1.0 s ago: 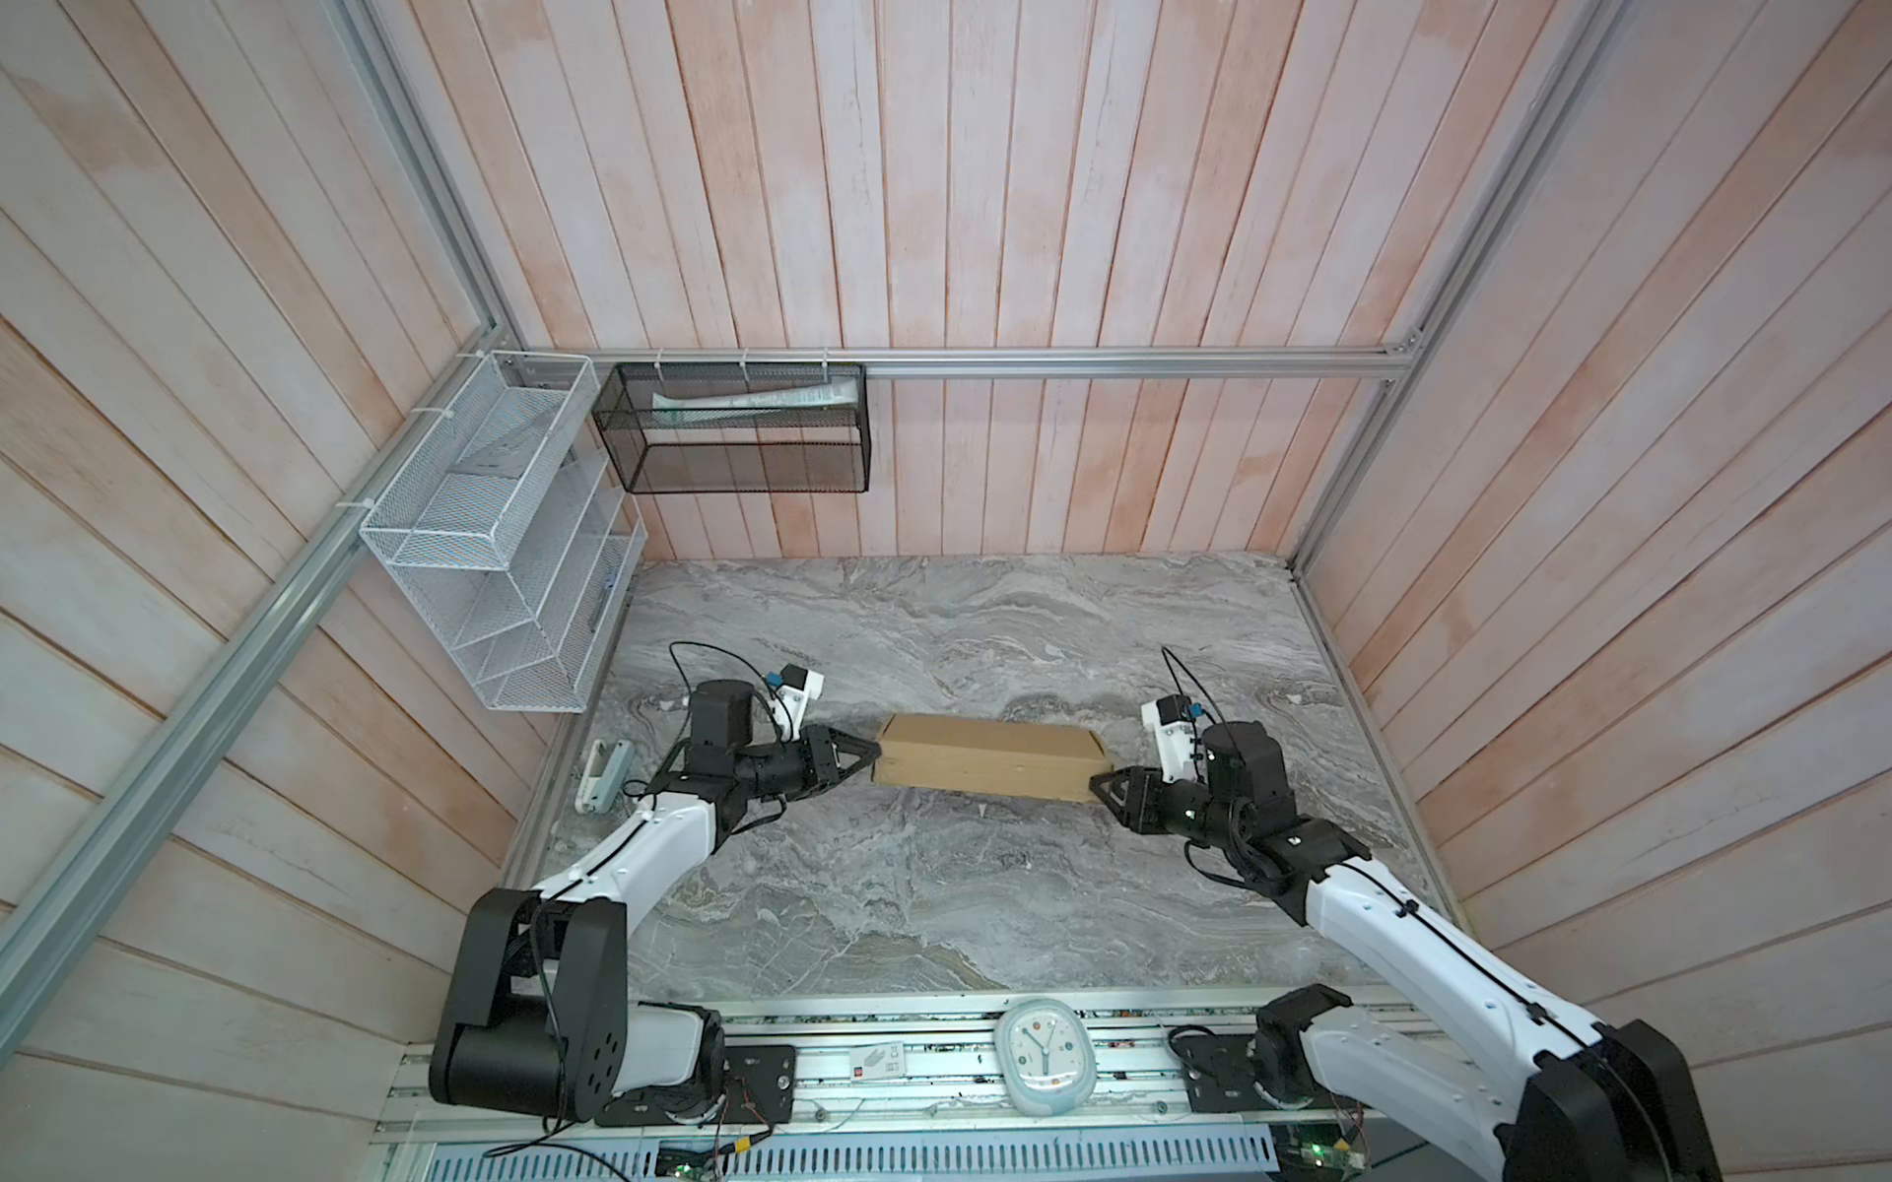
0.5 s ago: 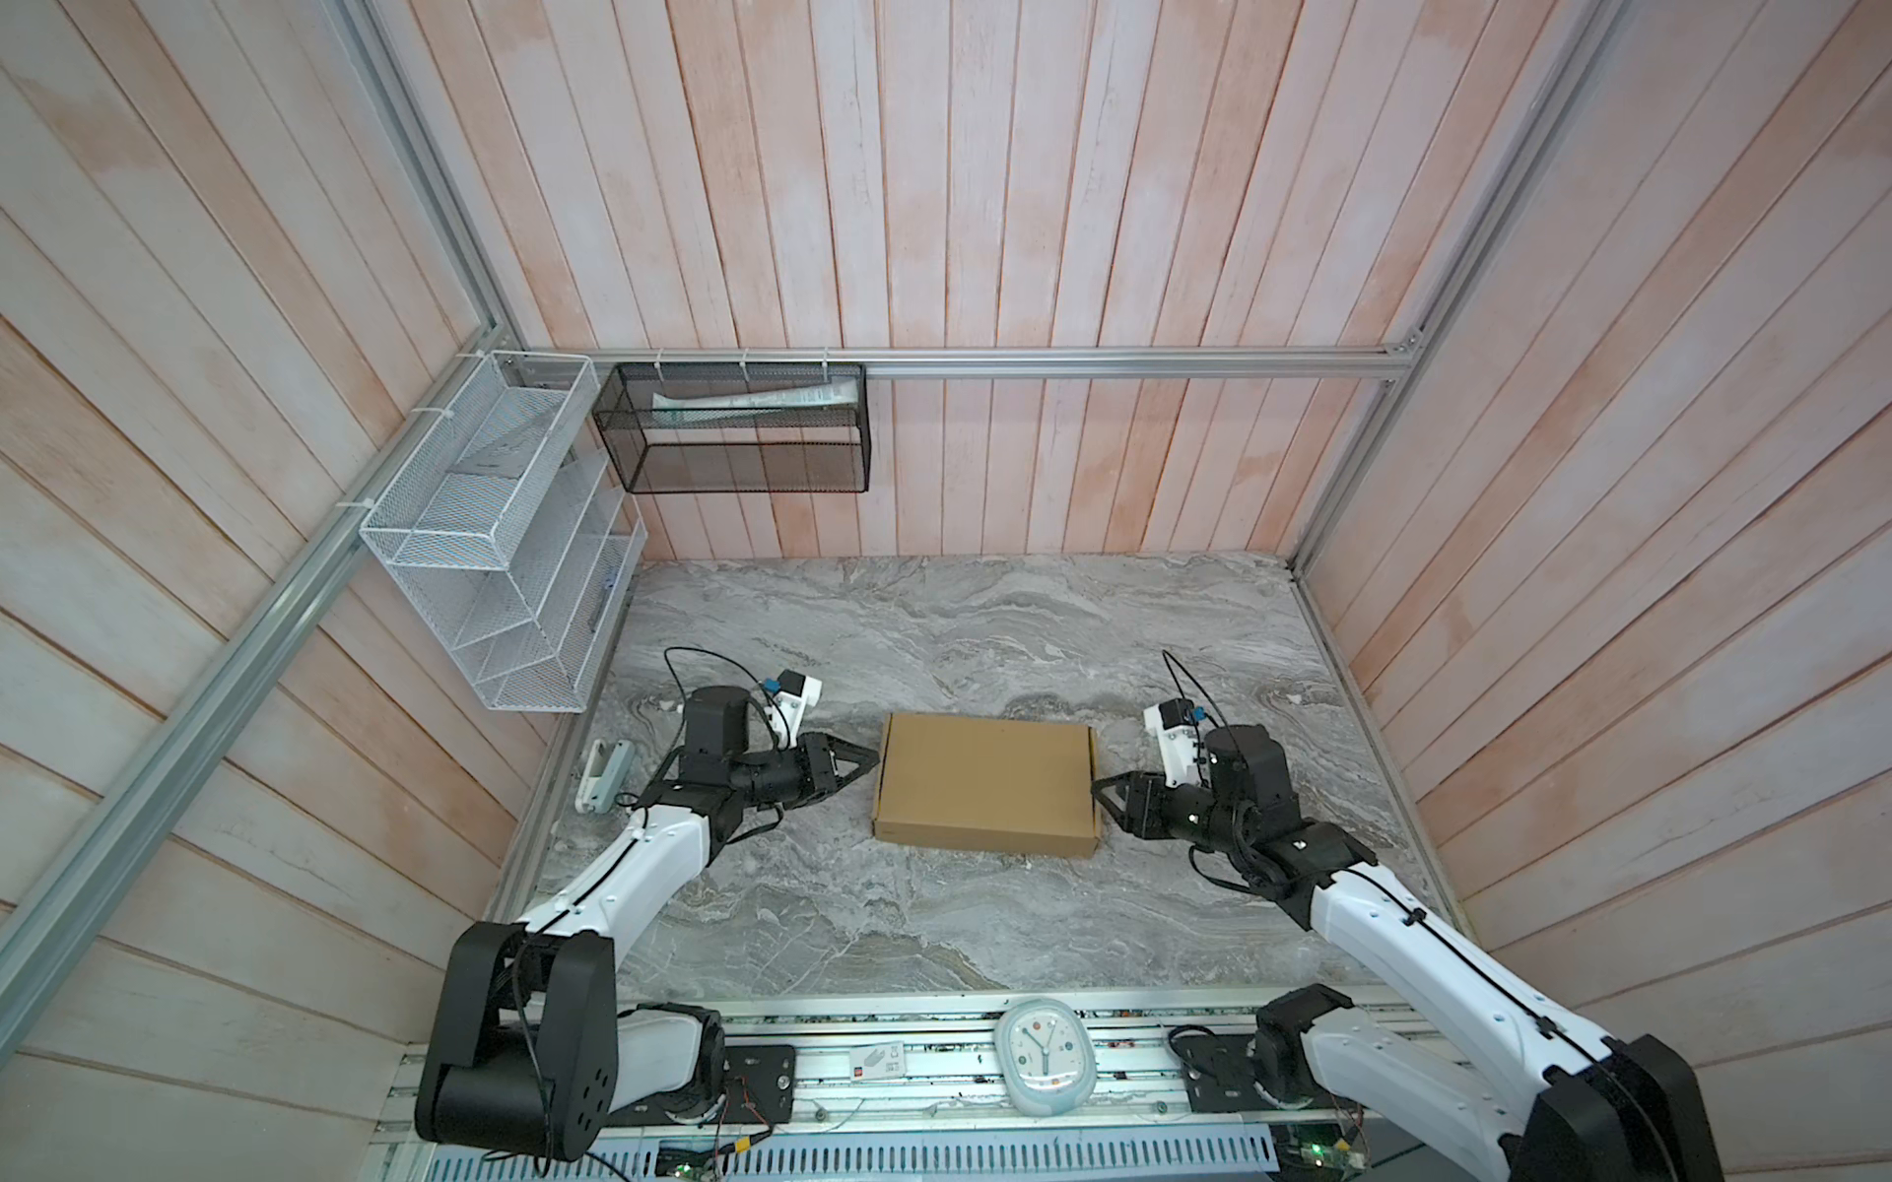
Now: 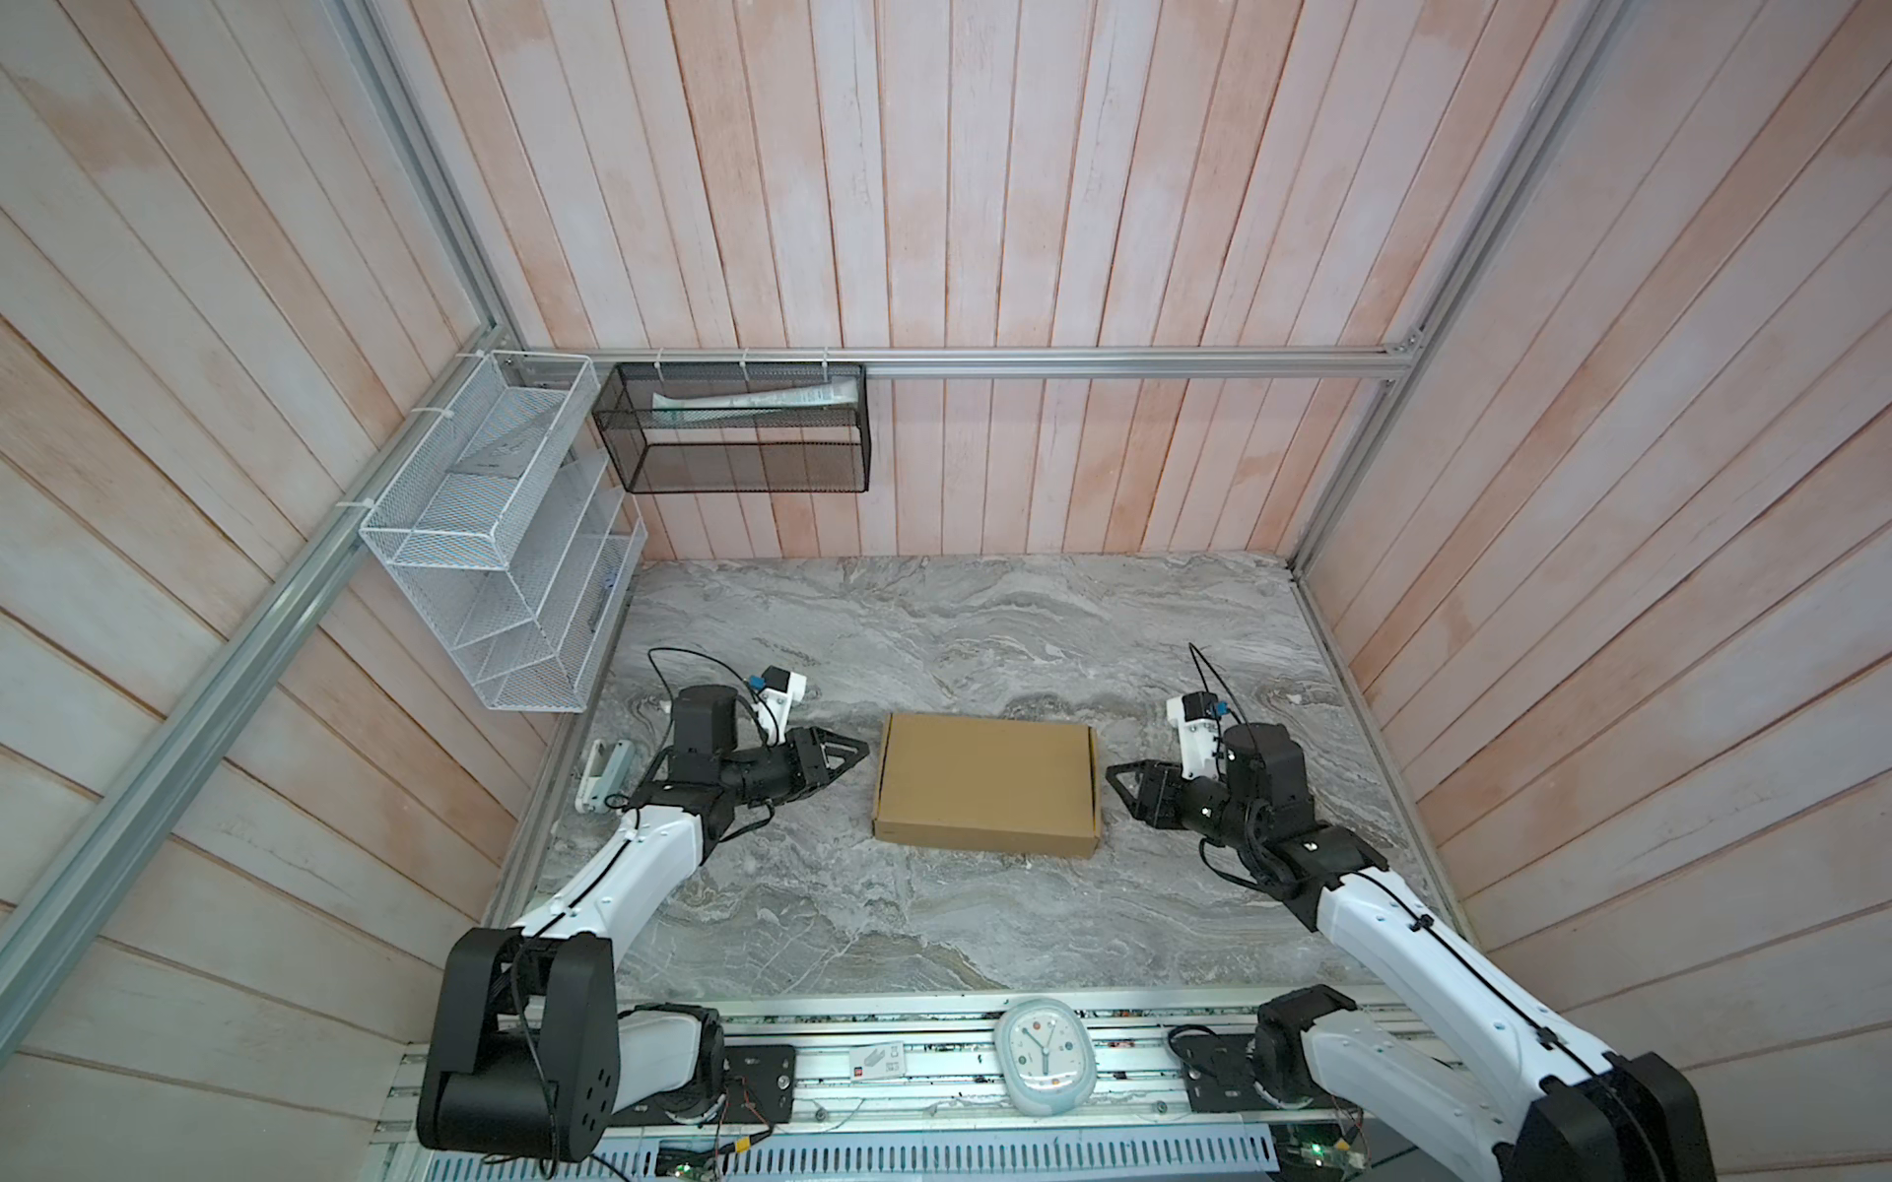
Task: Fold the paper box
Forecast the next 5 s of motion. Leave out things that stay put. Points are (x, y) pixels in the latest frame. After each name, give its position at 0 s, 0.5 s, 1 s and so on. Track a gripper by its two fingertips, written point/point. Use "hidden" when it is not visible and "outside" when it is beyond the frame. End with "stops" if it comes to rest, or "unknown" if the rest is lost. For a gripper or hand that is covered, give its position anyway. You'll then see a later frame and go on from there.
robot's left gripper: (856, 757)/(868, 749) (816, 736)/(843, 721) (758, 721)/(805, 702) (675, 740)/(742, 714) (649, 740)/(721, 713) (657, 731)/(729, 709) (675, 728)/(746, 714) stops
robot's right gripper: (1109, 772)/(1136, 774) (1121, 749)/(1161, 756) (1139, 732)/(1197, 746) (1165, 707)/(1228, 721) (1185, 691)/(1256, 702) (1194, 715)/(1266, 729) (1220, 718)/(1294, 737) (1236, 730)/(1312, 751) (1230, 724)/(1306, 740) (1215, 714)/(1289, 725) (1211, 715)/(1283, 725)

